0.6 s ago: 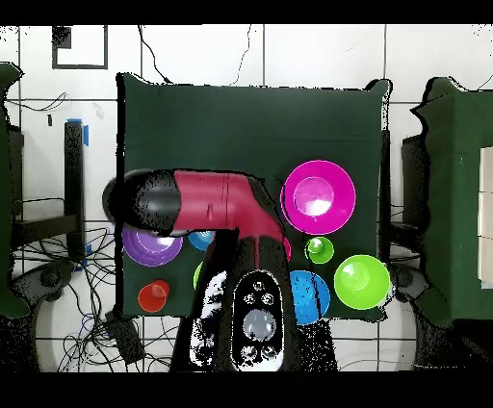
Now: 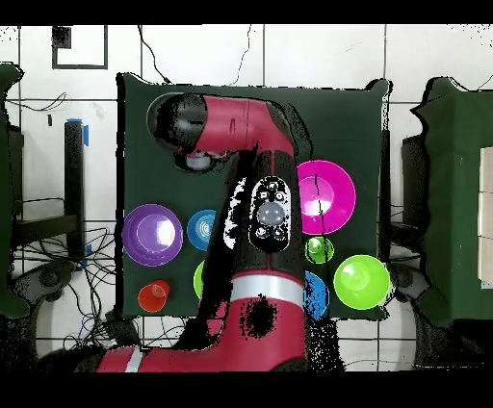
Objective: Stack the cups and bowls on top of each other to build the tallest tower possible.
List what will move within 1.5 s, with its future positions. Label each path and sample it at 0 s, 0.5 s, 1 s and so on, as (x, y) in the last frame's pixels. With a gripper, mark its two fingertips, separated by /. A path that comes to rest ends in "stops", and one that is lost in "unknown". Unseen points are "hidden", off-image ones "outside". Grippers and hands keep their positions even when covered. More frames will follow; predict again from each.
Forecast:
gripper: (204, 159)/(221, 157) (217, 156)/(233, 155) (229, 164)/(244, 163) (235, 164)/(250, 164)

